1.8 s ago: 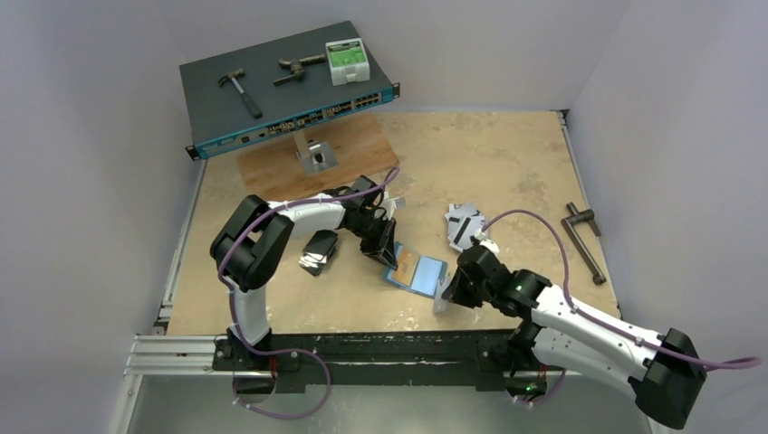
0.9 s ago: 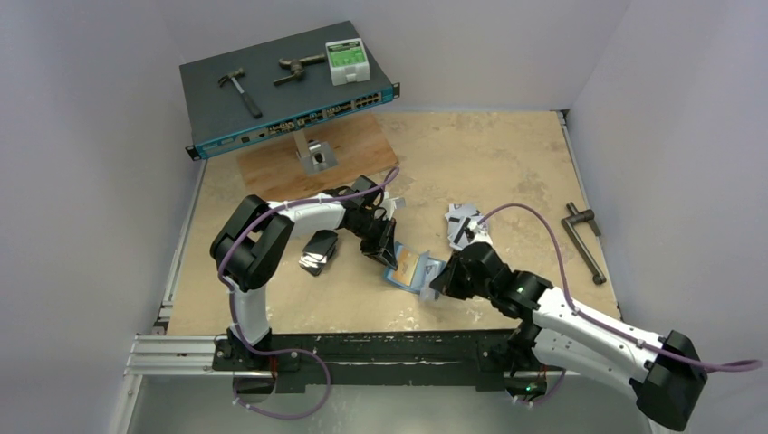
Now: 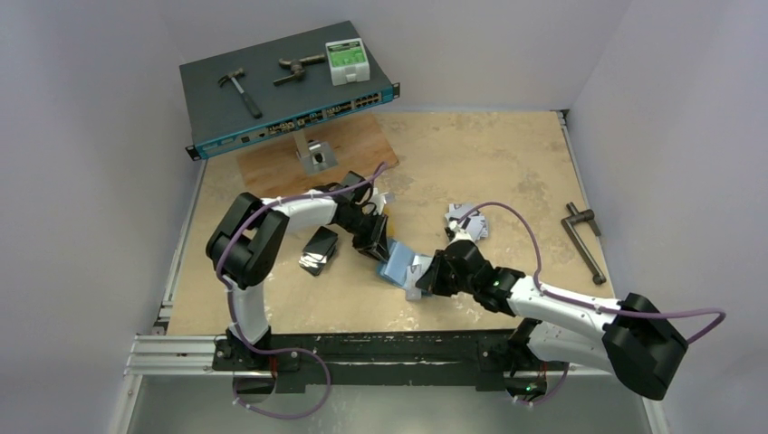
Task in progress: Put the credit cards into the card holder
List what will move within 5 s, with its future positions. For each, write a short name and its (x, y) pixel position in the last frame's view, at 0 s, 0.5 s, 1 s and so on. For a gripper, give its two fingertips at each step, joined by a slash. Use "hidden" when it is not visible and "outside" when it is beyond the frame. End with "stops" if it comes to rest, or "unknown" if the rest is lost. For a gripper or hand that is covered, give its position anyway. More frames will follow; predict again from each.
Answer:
blue card holder: (406, 266) (407, 266) (407, 266) (406, 266) (407, 262) (410, 235) (406, 210) (406, 206) (406, 205) (406, 203) (406, 199)
silver credit card: (416, 277) (418, 278) (414, 275) (413, 274) (416, 269) (423, 235) (425, 205) (427, 199) (426, 194) (425, 196) (417, 196)
robot's left gripper: (388, 262)/(390, 261) (387, 261)/(391, 260) (388, 256)/(393, 255) (391, 262)/(396, 261) (395, 268)/(396, 267) (394, 230)/(395, 231) (387, 221)/(387, 222) (386, 218)/(386, 220) (385, 217)/(385, 219) (387, 215)/(387, 216) (387, 211)/(387, 213)
robot's right gripper: (417, 283)/(418, 284) (418, 285)/(419, 285) (415, 277)/(416, 277) (412, 278)/(414, 279) (414, 278)/(416, 278) (432, 232)/(434, 231) (431, 202)/(432, 201) (436, 196)/(436, 195) (433, 192)/(433, 191) (430, 197)/(430, 196) (424, 197)/(424, 196)

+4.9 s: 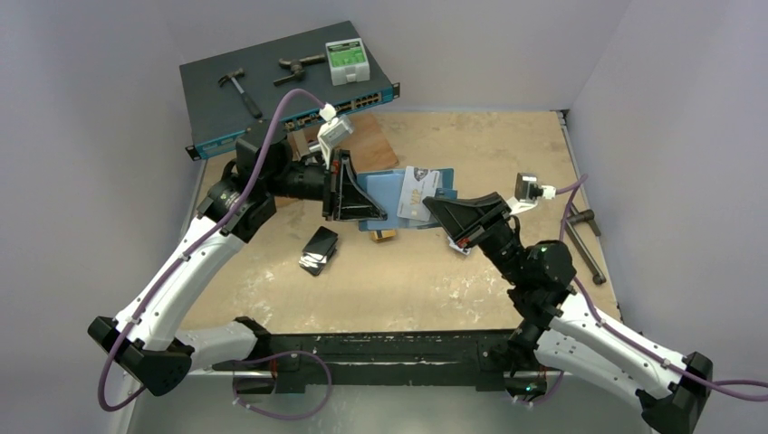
silver credit card: (419, 194) (412, 201) (422, 197) (424, 188) (421, 188) (416, 192) (410, 196) (403, 199) (391, 198) (389, 201) (387, 203)
robot's right gripper: (425, 196)/(425, 196) (419, 203)/(419, 202) (419, 204)/(420, 203) (434, 191)/(434, 190) (428, 189)/(428, 188) (421, 198)/(422, 197) (421, 203)/(421, 202) (412, 202)/(412, 201) (401, 200)/(402, 199) (397, 206)/(398, 203) (414, 196)/(415, 195)

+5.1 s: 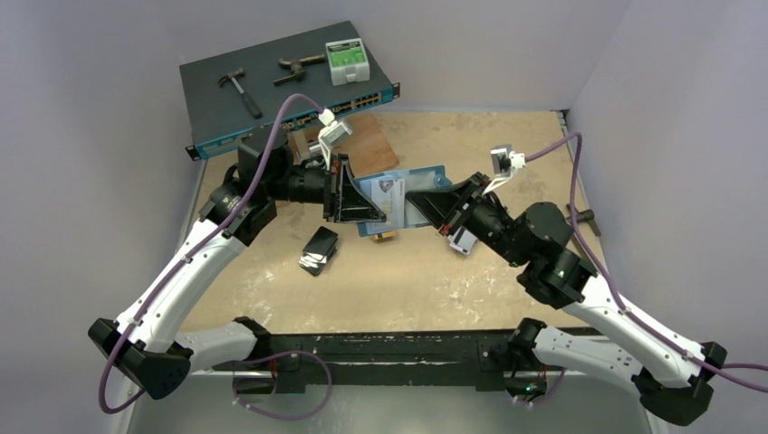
blue card holder: (402, 200) (395, 202) (389, 205) (386, 205) (384, 212) (383, 217) (384, 220) (380, 234) (375, 267) (374, 291) (376, 294)
silver credit card: (386, 204) (380, 207) (374, 210) (371, 210) (369, 215) (369, 219) (369, 221) (367, 230) (363, 260) (362, 287) (364, 291)
robot's left gripper: (385, 214)/(386, 215) (381, 215)/(382, 216) (378, 220)/(380, 223) (375, 220)/(376, 222) (372, 222)/(374, 224) (368, 228)/(370, 230) (369, 230)/(371, 232) (368, 230)/(370, 232) (367, 273)/(373, 276) (383, 266)/(388, 271) (355, 261)/(362, 267)
robot's right gripper: (408, 190)/(410, 190) (400, 184)/(401, 183) (384, 192)/(386, 192) (383, 196)/(388, 194) (403, 215)/(423, 208) (412, 220)/(434, 212) (419, 216)/(440, 208) (425, 220)/(428, 219) (408, 289)/(410, 289) (412, 299)/(414, 299) (418, 303)/(420, 303)

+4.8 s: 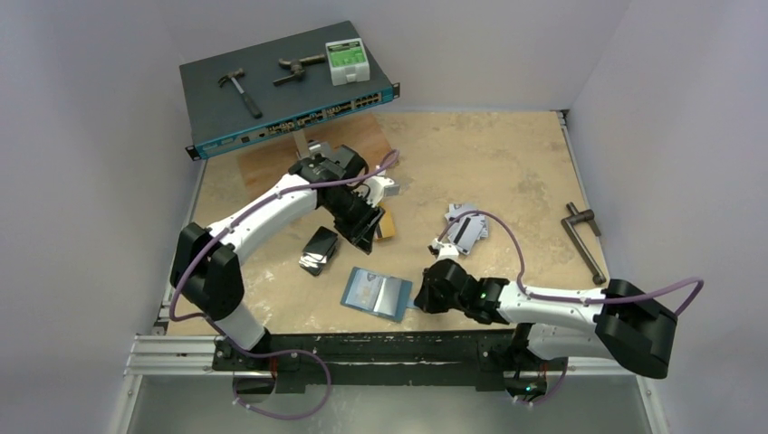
blue card holder: (376, 294) (377, 295) (378, 296) (376, 296) (379, 272) (385, 249) (386, 252) (383, 283) (385, 297) stops
silver credit card: (364, 290) (365, 291) (366, 292) (364, 292) (368, 267) (374, 245) (372, 253) (372, 289) (372, 301) (376, 296) hidden
robot's left gripper: (364, 245)/(371, 252) (361, 267)/(367, 272) (363, 273)/(369, 277) (363, 273)/(369, 278) (365, 249)/(371, 253) (356, 210)/(362, 214) (390, 239)/(391, 242) (375, 248)/(378, 250) (350, 247)/(354, 251) (342, 246)/(345, 251) (331, 236)/(334, 240)
robot's right gripper: (416, 301)/(418, 301) (413, 302)/(427, 302) (406, 292)/(425, 294) (393, 294)/(405, 294) (388, 271)/(390, 271) (408, 251)/(410, 248) (408, 239)/(410, 236) (401, 267)/(404, 266) (402, 270)/(404, 269) (363, 298)/(376, 286) (371, 292)/(403, 271)

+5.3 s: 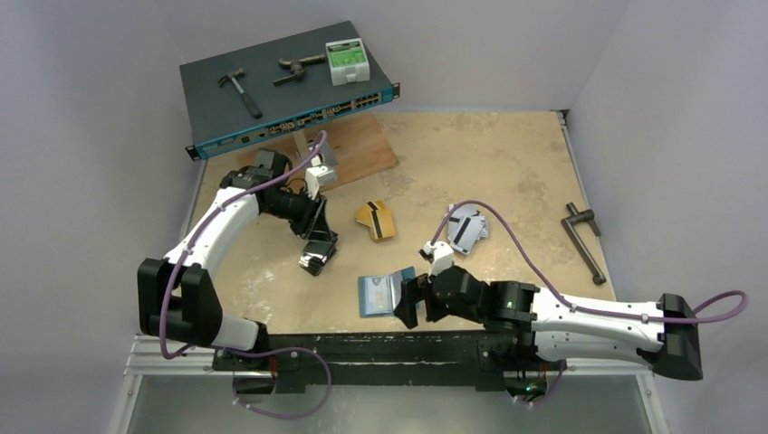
blue card holder: (388, 294) (382, 293) (373, 293) hidden (374, 290) (374, 290) (357, 298) (367, 292) (398, 281) (411, 283) (398, 290)
robot's left gripper: (331, 236)/(334, 240) (329, 237)/(332, 241) (322, 233)/(326, 236) (319, 232)/(323, 235) (328, 233)/(331, 237) (339, 241)/(342, 245) (335, 243)/(338, 248) (328, 246)/(332, 251) (329, 238)/(332, 244) (313, 227)/(318, 232) (313, 228)/(317, 233)
robot's right gripper: (394, 310)/(425, 295) (380, 308)/(412, 290) (346, 321)/(375, 295) (333, 330)/(360, 304) (360, 297)/(385, 281) (372, 294)/(398, 284) (354, 308)/(376, 294) (360, 302)/(363, 301) (400, 270)/(403, 269) (403, 291)/(407, 286) (378, 311)/(394, 296)

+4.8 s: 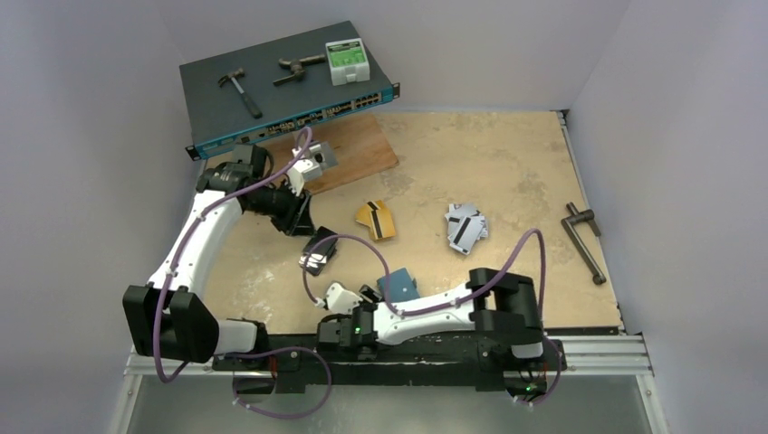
robot's left gripper: (313, 228)/(317, 233) (325, 250)/(326, 260) (359, 274)/(340, 309) (387, 284)/(374, 298) (395, 285)/(377, 300) (384, 265)/(364, 280) (373, 258)/(356, 280) (396, 278)/(393, 283) (391, 290)/(389, 294) (397, 281)/(394, 286) (403, 279)/(400, 284)
robot's right gripper: (375, 323)/(391, 302) (404, 267)/(424, 261) (405, 270)/(419, 266) (410, 282)/(419, 279) (413, 276)/(416, 275) (417, 278)/(419, 277) (420, 277)/(422, 277) (420, 280)/(422, 280) (421, 281)/(423, 281) (423, 273)/(425, 273) (420, 272)/(422, 272)

